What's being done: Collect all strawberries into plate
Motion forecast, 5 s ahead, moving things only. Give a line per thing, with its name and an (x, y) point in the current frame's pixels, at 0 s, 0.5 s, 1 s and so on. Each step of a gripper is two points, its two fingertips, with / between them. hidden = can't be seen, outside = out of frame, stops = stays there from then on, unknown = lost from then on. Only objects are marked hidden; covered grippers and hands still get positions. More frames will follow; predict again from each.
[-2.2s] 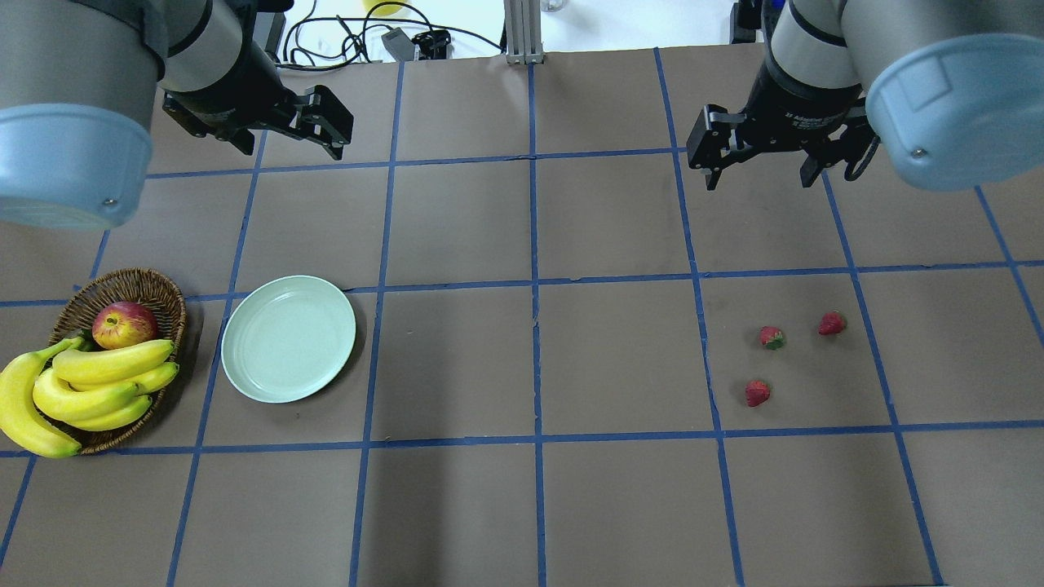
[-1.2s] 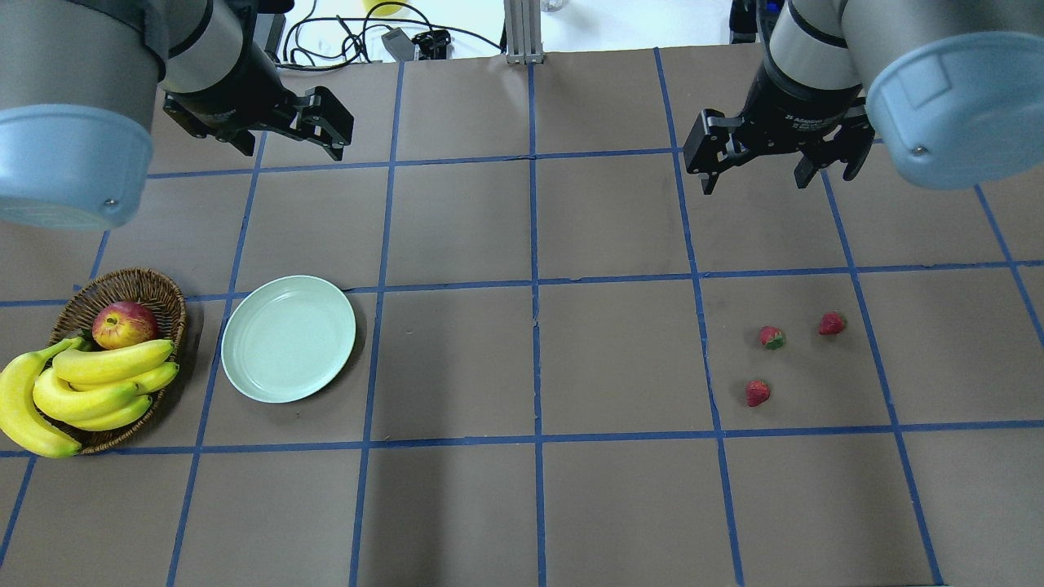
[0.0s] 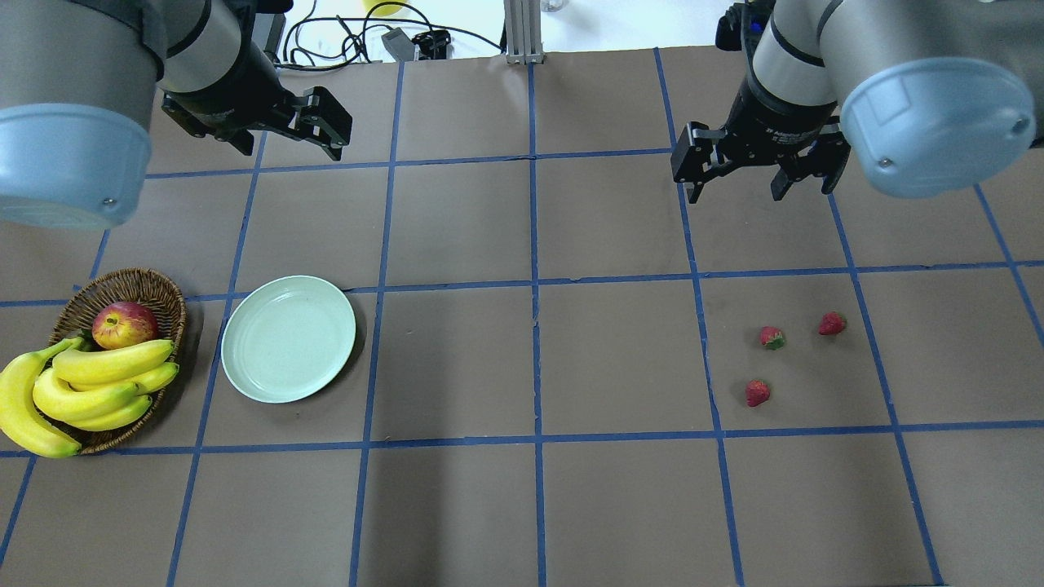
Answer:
red strawberry: (832, 324) (832, 324) (832, 324) (832, 324) (835, 322) (823, 295) (756, 285) (643, 304) (530, 323) (499, 337) (503, 343)
robot's right gripper: (702, 208)/(782, 207) (787, 259)/(860, 263) (805, 318)/(869, 318) (805, 327)/(861, 327) (814, 326)/(852, 326) (826, 305)/(849, 305) (743, 267)/(767, 269) (603, 299)/(625, 306) (496, 325)/(517, 335) (487, 314)/(533, 333) (602, 292)/(661, 313)

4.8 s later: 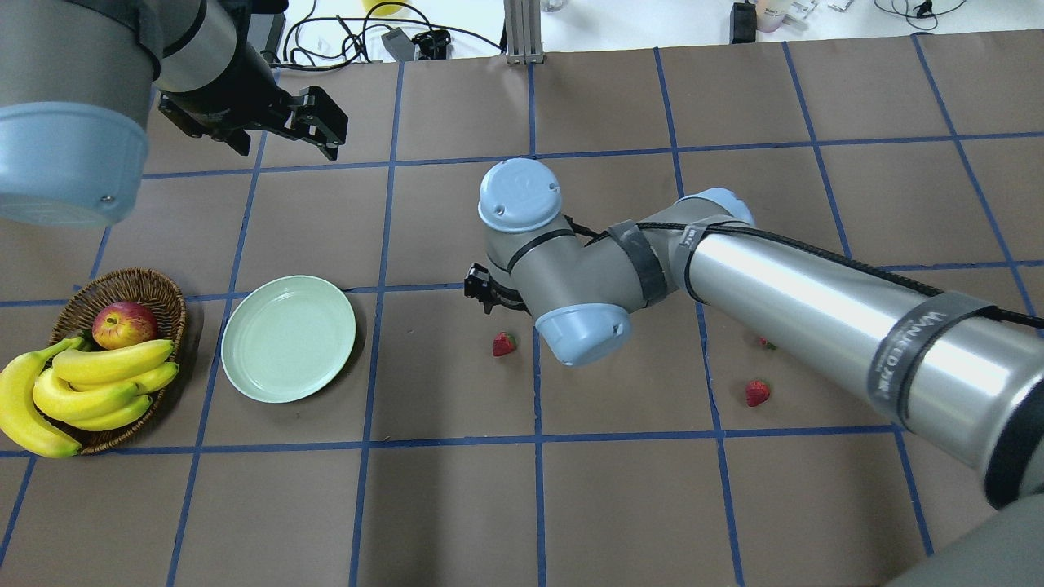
red strawberry: (504, 344) (501, 343) (501, 342) (501, 342) (501, 342) (501, 342) (501, 342) (491, 338) (417, 307) (342, 277) (305, 281)
strawberry with green leaves: (772, 338) (772, 338) (772, 338) (772, 338) (773, 338) (775, 310) (715, 292) (647, 293) (589, 302) (531, 310) (503, 315)
robot's left gripper: (251, 149)/(331, 152) (251, 148)/(331, 152) (309, 157)/(381, 153) (411, 220)/(474, 216) (463, 296)/(522, 295) (469, 331)/(524, 331) (477, 346)/(525, 346) (491, 347)/(512, 347) (453, 311)/(472, 313) (344, 273)/(364, 273) (297, 290)/(317, 290)
robot's right gripper: (546, 290)/(602, 311) (690, 300)/(754, 314) (749, 318)/(811, 328) (750, 332)/(795, 339) (758, 337)/(783, 341) (760, 312)/(782, 315) (704, 293)/(726, 298) (636, 290)/(657, 298) (588, 290)/(607, 300) (522, 304)/(539, 316) (493, 307)/(518, 325)

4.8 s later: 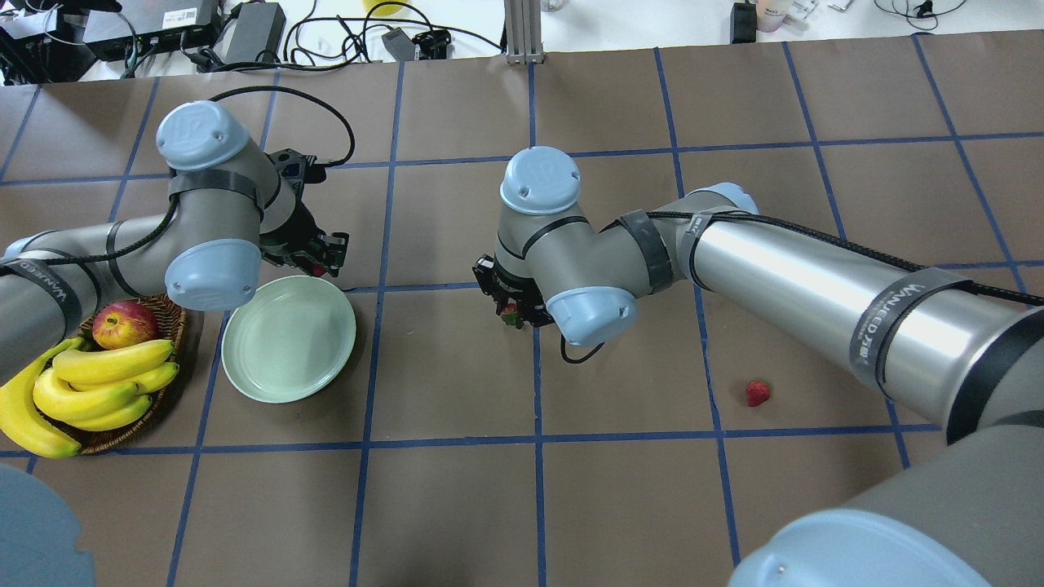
red strawberry: (316, 266) (292, 298) hidden (326, 300) hidden (326, 300) stops
strawberry with green leaves: (511, 313) (494, 316) (494, 316) (494, 316) (494, 316) (494, 316) (494, 316) (494, 316) (491, 315) (486, 306) hidden
red strawberry: (757, 393) (757, 393) (757, 393) (757, 393) (757, 393) (757, 393) (757, 393) (757, 393) (757, 374) (740, 353) (687, 344)
robot's left gripper: (305, 276)/(325, 276) (293, 310)/(313, 310) (283, 327)/(311, 326) (291, 281)/(346, 278) (395, 269)/(447, 256) (457, 293)/(510, 273) (463, 302)/(519, 291) (462, 312)/(515, 306) (474, 321)/(504, 317) (481, 318)/(499, 316) (441, 285)/(460, 283)
robot's right gripper: (499, 309)/(518, 322) (490, 291)/(536, 319) (562, 272)/(619, 292) (660, 292)/(723, 297) (694, 334)/(756, 332) (715, 369)/(774, 367) (733, 385)/(782, 386) (742, 396)/(768, 397) (747, 372)/(771, 373) (732, 357)/(756, 361) (678, 346)/(701, 352)

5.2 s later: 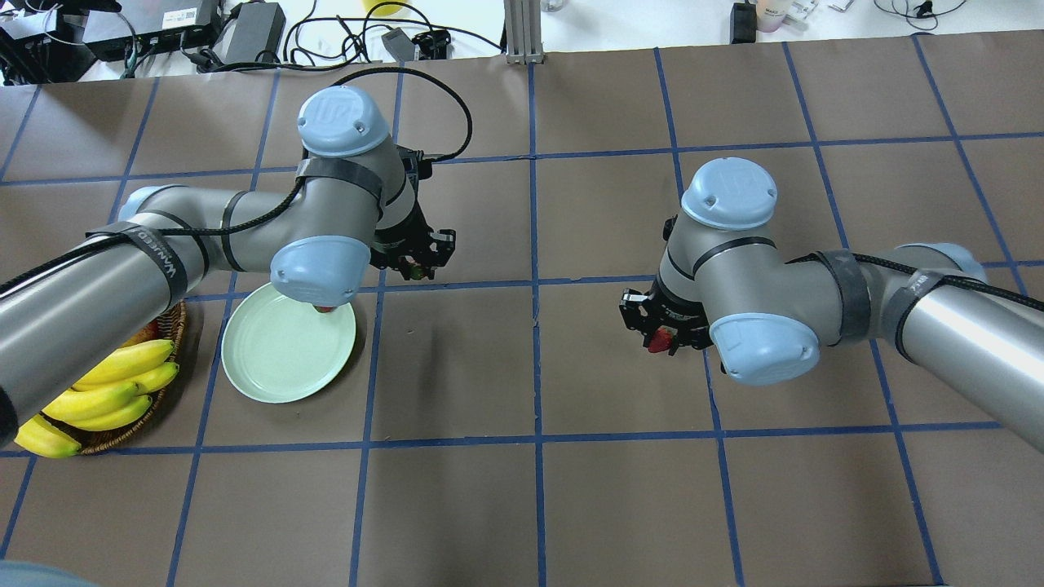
strawberry with green leaves: hidden (312, 282) hidden hidden (257, 353) stops
red strawberry: (659, 339) (573, 330) (504, 327) (480, 328) stops
robot's left gripper: (411, 274)/(430, 273) (317, 285)/(337, 286) (272, 321)/(291, 322) (266, 313)/(289, 314) (260, 288)/(318, 291) (357, 291)/(417, 283) (442, 312)/(499, 294) (464, 314)/(519, 292) (464, 319)/(517, 293) (465, 331)/(503, 286) (461, 349)/(481, 297)
robot's right gripper: (650, 341)/(672, 348) (563, 328)/(582, 340) (485, 323)/(502, 335) (471, 311)/(501, 331) (531, 276)/(586, 294) (662, 234)/(734, 240) (700, 151)/(789, 156) (702, 136)/(793, 134) (700, 147)/(789, 142) (704, 161)/(795, 156) (704, 161)/(795, 157)

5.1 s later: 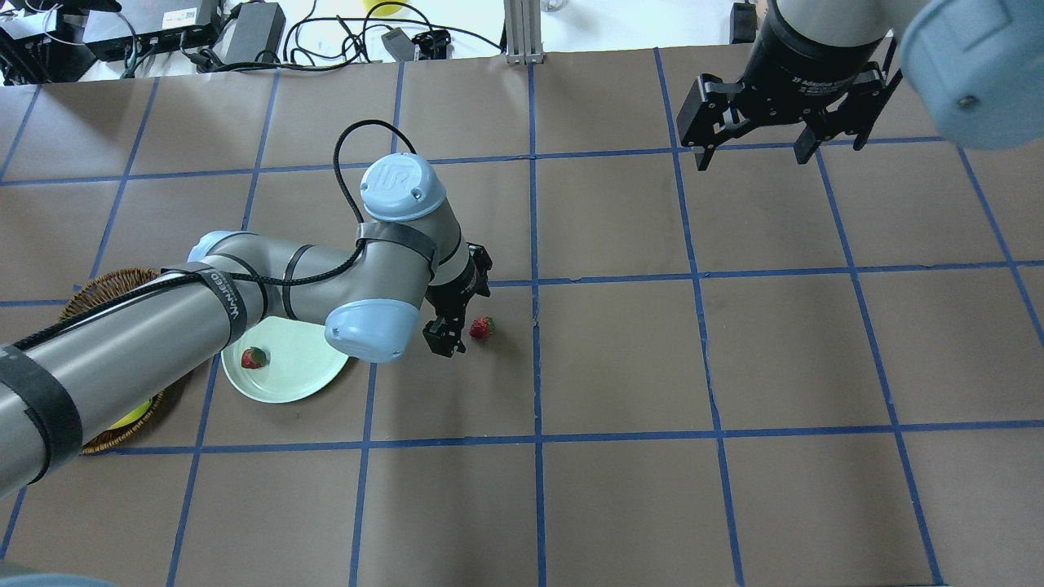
red strawberry: (481, 328) (481, 328) hidden hidden hidden hidden (371, 290) (300, 308) (266, 326) (313, 343) (328, 351)
robot's left gripper: (461, 351)/(479, 300) (478, 359)/(483, 307) (483, 356)/(486, 316) (486, 346)/(488, 321) (486, 339)/(488, 321) (461, 315)/(466, 296) (366, 299)/(377, 281) (262, 318)/(278, 303) (259, 331)/(276, 317) (267, 332)/(298, 308) (240, 296)/(298, 263)

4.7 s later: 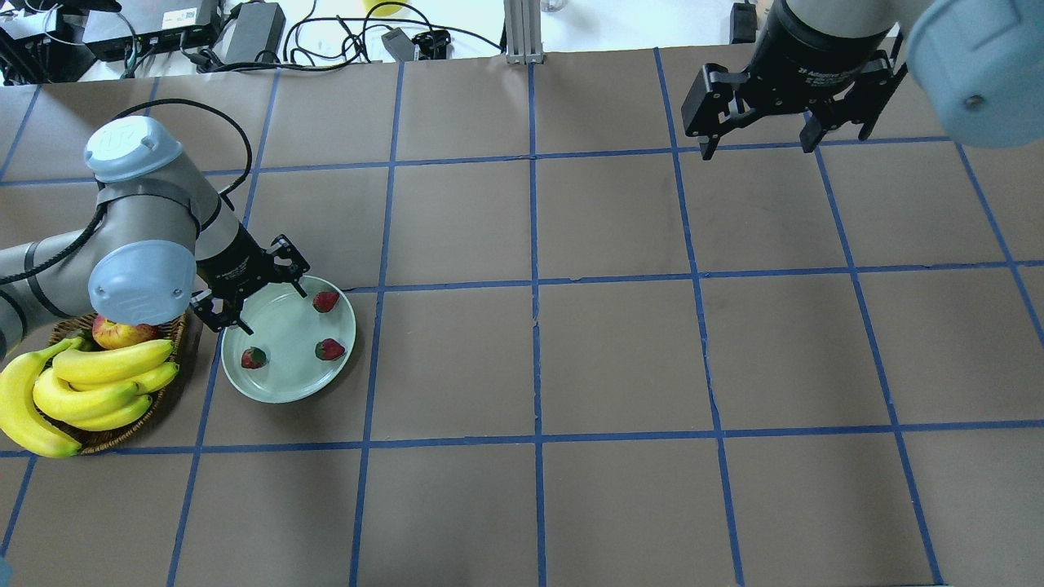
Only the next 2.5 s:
robot's left gripper: (258, 328)/(300, 298) (228, 265)/(292, 236) (231, 200)/(309, 183) (228, 166)/(311, 159) (246, 173)/(327, 164) (243, 180)/(327, 172)

